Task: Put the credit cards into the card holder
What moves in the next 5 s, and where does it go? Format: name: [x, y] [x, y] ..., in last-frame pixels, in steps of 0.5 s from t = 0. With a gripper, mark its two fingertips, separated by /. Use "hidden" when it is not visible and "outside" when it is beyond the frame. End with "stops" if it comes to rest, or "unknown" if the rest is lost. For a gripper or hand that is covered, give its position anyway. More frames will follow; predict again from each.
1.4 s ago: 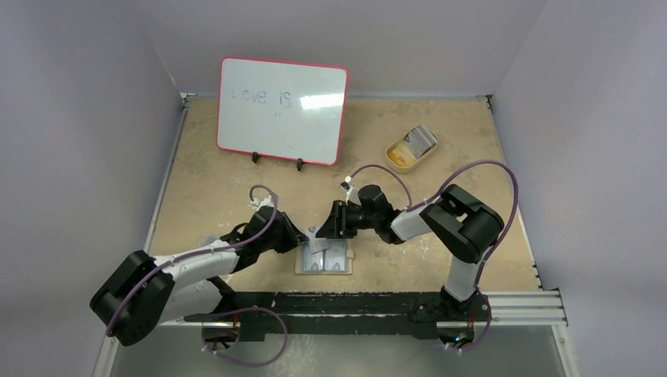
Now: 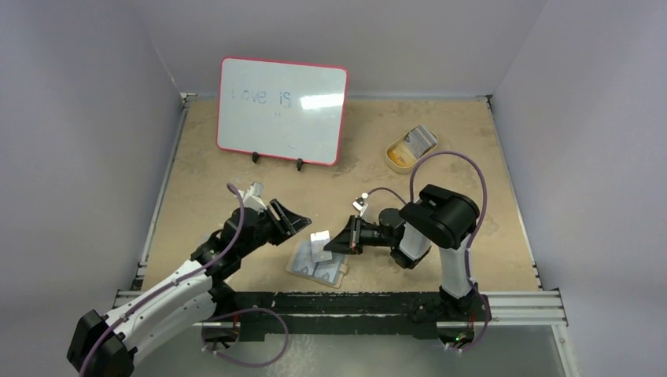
silver credit card: [321, 246] [320, 244] [319, 242] [319, 240] [320, 236] [318, 237] [311, 247] [308, 255] stops
robot's left gripper: [301, 225]/[309, 220] [307, 228]/[314, 222] [308, 232]/[316, 226] [306, 236]/[315, 229] [314, 227]/[315, 227] [313, 225]/[313, 225] [303, 237]/[303, 237] [303, 246]/[304, 246] [299, 244]/[300, 243] stops
robot's right gripper: [323, 247]/[323, 247] [322, 242]/[322, 242] [322, 242]/[322, 242] [321, 240]/[321, 240] [318, 236]/[319, 237] [326, 236]/[332, 239] [333, 264]/[341, 267] [336, 257]/[339, 258] [333, 253]/[336, 254] stops

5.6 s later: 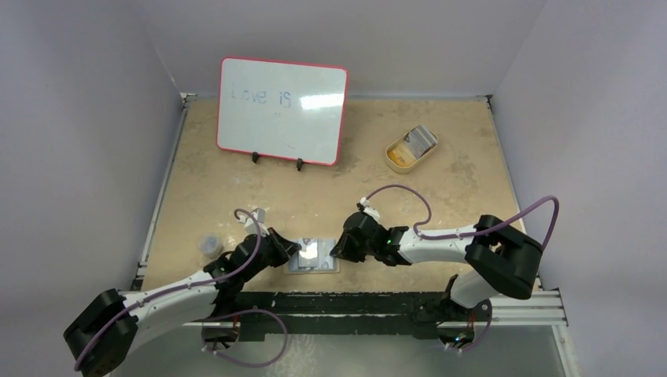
silver credit card: [307, 253] [306, 254] [308, 254] [308, 255] [309, 255] [312, 254] [317, 252] [323, 250] stops
robot's left gripper: [299, 245]/[300, 245] [298, 247]/[299, 246] [300, 245]/[300, 245] [301, 247]/[301, 247] [303, 246]/[304, 246] [303, 246]/[303, 246] [310, 246]/[311, 245] [315, 242]/[316, 241] [308, 239]/[315, 235] [283, 240]/[293, 234] [283, 243]/[294, 237]
robot's right gripper: [333, 252]/[335, 253] [332, 252]/[335, 253] [332, 252]/[335, 253] [332, 252]/[335, 253] [332, 252]/[335, 253] [332, 251]/[334, 252] [333, 251]/[335, 253] [332, 248]/[335, 250] [337, 245]/[345, 248] [333, 241]/[342, 238] [331, 250]/[339, 244]

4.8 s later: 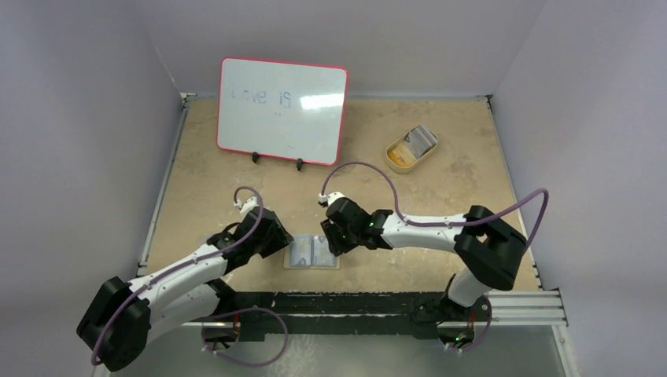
robot's left gripper: [280, 244]/[291, 238] [288, 241]/[297, 235] [284, 234]/[292, 229] [281, 233]/[289, 228] [282, 233]/[290, 228] [282, 233]/[290, 228] [280, 228]/[289, 222] [266, 227]/[276, 220] [273, 233]/[281, 227] [289, 239]/[294, 229] [302, 227]/[305, 221]
robot's right gripper: [331, 248]/[339, 243] [329, 254]/[336, 247] [330, 252]/[337, 245] [330, 252]/[337, 245] [333, 253]/[338, 246] [337, 255]/[342, 247] [330, 247]/[332, 245] [330, 240]/[331, 239] [331, 233]/[332, 232] [331, 233]/[332, 232] [323, 230]/[325, 229]

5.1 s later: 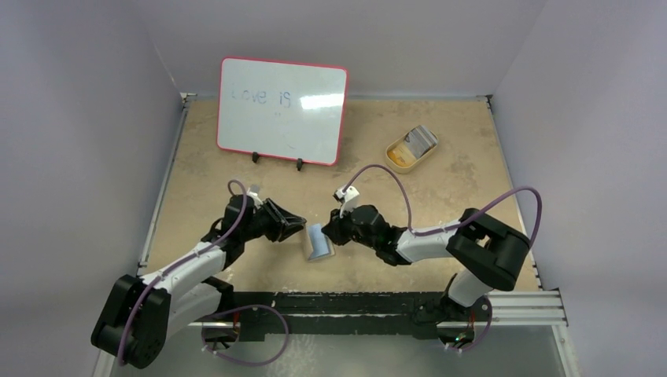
robot's left gripper: [302, 225]/[305, 220] [297, 227]/[301, 223] [296, 227]/[301, 223] [297, 224]/[299, 221] [296, 216]/[299, 214] [273, 224]/[281, 219] [285, 235]/[286, 234] [306, 237]/[308, 236] [306, 238]/[309, 237] [306, 237]/[309, 235] [300, 235]/[305, 232]

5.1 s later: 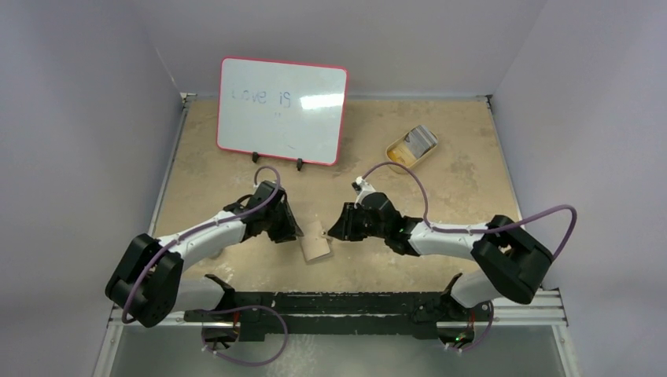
robot's left gripper: [296, 236]/[302, 234] [306, 232]/[310, 230] stops
robot's right gripper: [329, 232]/[333, 232] [325, 231]/[329, 231] [323, 233]/[326, 233] [320, 233]/[324, 232] [316, 229]/[323, 228] [319, 232]/[323, 231] [318, 235]/[321, 234] [312, 240]/[315, 239] [325, 232]/[329, 232] [324, 234]/[326, 233] [321, 232]/[323, 231]

